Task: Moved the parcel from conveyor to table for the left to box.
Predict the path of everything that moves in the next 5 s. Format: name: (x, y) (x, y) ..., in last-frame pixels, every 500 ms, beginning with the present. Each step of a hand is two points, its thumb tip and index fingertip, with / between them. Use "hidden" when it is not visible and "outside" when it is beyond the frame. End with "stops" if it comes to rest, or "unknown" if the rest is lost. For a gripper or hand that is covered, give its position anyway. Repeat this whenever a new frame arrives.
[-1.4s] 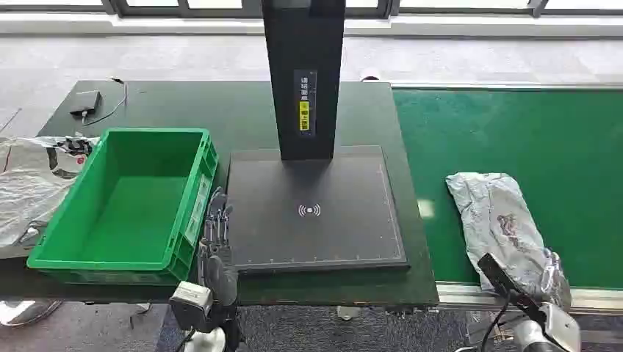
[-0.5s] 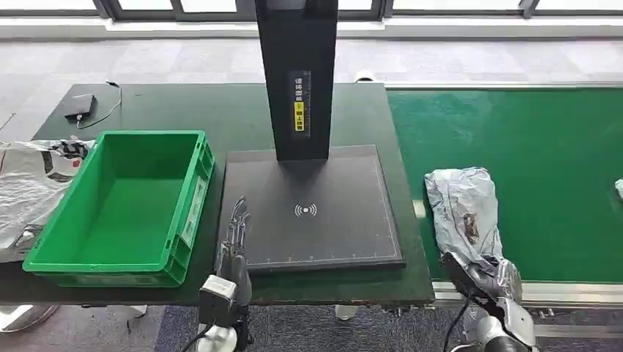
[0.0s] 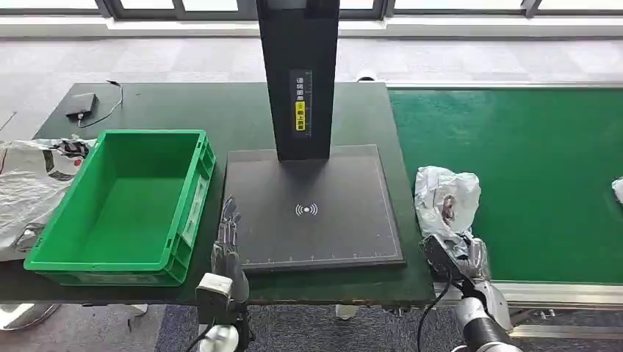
small grey plastic parcel: (447, 209) (396, 206) (344, 203) (293, 199) (276, 212) (264, 222) stops
long grey parcel with red print: (618, 191) (617, 193) (616, 196) (614, 198) (612, 201) (609, 204) (607, 207) (604, 210) (602, 214) (600, 218) (598, 223)
left robot hand: (234, 253)/(232, 197) (234, 254)/(232, 197) (234, 255)/(232, 197) (234, 257)/(232, 197) (237, 257)/(237, 199) (242, 258)/(244, 199) (248, 260)/(252, 190) (268, 230)/(250, 166) (278, 212)/(240, 159) (271, 236)/(253, 191) (276, 229)/(271, 188)
right robot hand: (450, 245)/(464, 234) (409, 239)/(422, 225) (368, 233)/(379, 216) (327, 228)/(336, 207) (309, 239)/(320, 206) (301, 252)/(314, 206) (346, 255)/(355, 208) (419, 269)/(429, 205) (543, 331)/(509, 223) (538, 333)/(486, 221) (558, 345)/(507, 226)

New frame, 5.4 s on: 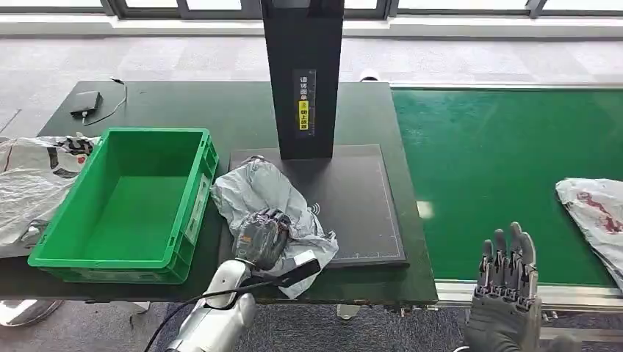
small grey plastic parcel: (272, 224) (275, 231) (273, 220) (237, 178) (202, 177) (160, 169) (133, 173) (138, 184) (151, 194) stops
long grey parcel with red print: (596, 227) (594, 229) (590, 230) (588, 233) (584, 234) (579, 234) (574, 234) (571, 235) (567, 236) (564, 236) (559, 236)
left robot hand: (289, 236)/(283, 214) (298, 240)/(295, 219) (282, 216)/(280, 200) (239, 177)/(232, 165) (198, 170)/(191, 157) (157, 153)/(149, 145) (126, 155)/(115, 148) (135, 154)/(103, 139) (152, 150)/(94, 126) (188, 180)/(182, 144) (182, 258)/(197, 181)
right robot hand: (567, 343)/(515, 223) (582, 340)/(530, 216) (592, 345)/(558, 218) (605, 345)/(582, 213) (616, 318)/(576, 198) (600, 300)/(552, 193) (582, 304)/(527, 203) (583, 304)/(536, 210) (590, 302)/(553, 217) (543, 288)/(548, 213) (481, 273)/(496, 209)

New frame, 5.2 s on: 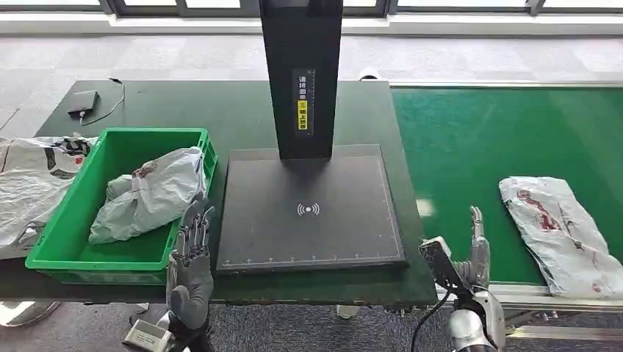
long grey parcel with red print: (558, 236) (553, 237) (548, 238) (545, 240) (547, 250) (542, 255) (530, 253) (480, 247) (449, 243) stops
bulky white parcel with red and black print: hidden hidden hidden hidden (622, 229) (617, 223) (612, 218) (612, 221) (612, 224) (609, 224) (607, 223)
left robot hand: (180, 289)/(202, 195) (177, 303)/(197, 206) (175, 311)/(192, 207) (181, 312)/(201, 213) (195, 305)/(217, 213) (204, 299)/(226, 212) (203, 298)/(225, 212) (202, 296)/(223, 211) (204, 294)/(224, 210) (206, 292)/(226, 209) (209, 291)/(227, 209)
right robot hand: (456, 266)/(475, 207) (498, 272)/(526, 227) (521, 266)/(552, 231) (540, 290)/(571, 262) (551, 309)/(582, 291) (550, 314)/(580, 304) (540, 313)/(566, 307) (543, 297)/(562, 283) (547, 281)/(572, 261) (545, 272)/(585, 254) (544, 263)/(598, 247)

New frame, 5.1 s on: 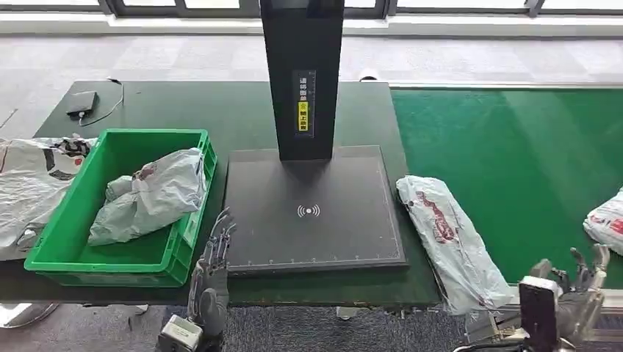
long grey parcel with red print: (451, 243) (451, 243) (448, 242) (443, 239) (437, 235) (432, 231) (424, 222) (413, 205) (394, 197) (364, 204) (333, 210)
bulky white parcel with red and black print: (606, 223) (604, 223) (601, 223) (599, 223) (596, 224) (593, 225) (591, 226) (589, 228) (586, 229) (583, 229) (580, 230)
left robot hand: (209, 291)/(228, 209) (216, 286)/(231, 210) (221, 281)/(234, 209) (223, 277)/(237, 206) (226, 274)/(239, 205) (229, 272)/(242, 203) (232, 271)/(245, 204) (235, 274)/(248, 207) (242, 271)/(259, 205) (246, 268)/(262, 202) (249, 264)/(265, 199)
right robot hand: (543, 262)/(601, 246) (508, 280)/(551, 252) (477, 281)/(511, 253) (457, 274)/(485, 253) (451, 273)/(474, 255) (445, 273)/(462, 258) (450, 270)/(463, 255) (474, 264)/(481, 242) (458, 245)/(461, 225) (417, 233)/(428, 206) (375, 221)/(395, 188)

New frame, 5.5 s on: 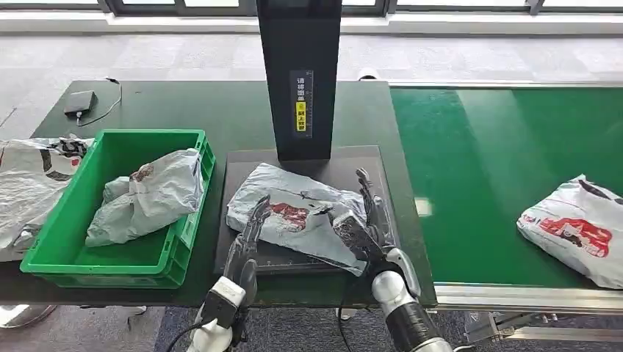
long grey parcel with red print: (303, 216) (304, 216) (304, 216) (307, 218) (312, 222) (319, 231) (319, 222) (319, 218) (320, 217) (322, 239) (322, 240)
bulky white parcel with red and black print: (577, 230) (574, 231) (571, 231) (568, 232) (565, 232) (563, 232) (556, 233) (552, 233) (548, 233) (543, 233) (539, 233)
left robot hand: (252, 261)/(268, 196) (278, 254)/(277, 191) (304, 248)/(286, 185) (320, 252)/(306, 203) (329, 262)/(333, 237) (329, 268)/(336, 246) (322, 248)/(330, 224) (316, 239)/(326, 213) (311, 233)/(321, 208) (331, 242)/(338, 214) (339, 251)/(346, 229)
right robot hand: (334, 209)/(361, 170) (364, 252)/(412, 192) (394, 296)/(463, 215) (410, 301)/(483, 206) (417, 280)/(481, 175) (422, 262)/(487, 162) (441, 258)/(513, 171) (441, 267)/(515, 183) (435, 278)/(509, 195) (429, 293)/(508, 208) (430, 292)/(509, 208)

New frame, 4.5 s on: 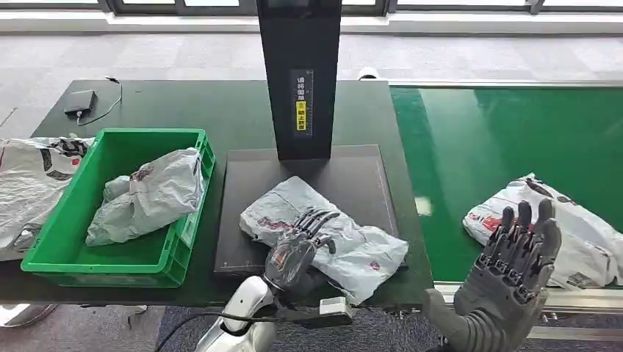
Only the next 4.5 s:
long grey parcel with red print: (322, 239) (322, 240) (317, 244) (314, 239) (259, 170) (167, 63) (37, 47) (79, 117) (99, 151) (138, 161)
bulky white parcel with red and black print: (543, 233) (539, 233) (535, 233) (531, 233) (527, 232) (523, 231) (515, 231) (510, 231) (504, 231) (499, 231)
left robot hand: (331, 242)/(338, 214) (339, 251)/(346, 229) (336, 259)/(339, 244) (333, 253)/(333, 239) (262, 196)/(255, 177) (148, 114)/(130, 86) (16, 66)/(3, 70) (79, 127)/(65, 121) (117, 158)/(102, 132) (148, 168)/(116, 102)
right robot hand: (429, 293)/(508, 208) (430, 292)/(509, 208) (432, 290)/(510, 207) (431, 290)/(510, 206) (433, 294)/(510, 211) (438, 300)/(511, 219) (436, 336)/(483, 236) (441, 331)/(489, 231) (447, 332)/(498, 234) (453, 335)/(508, 238)

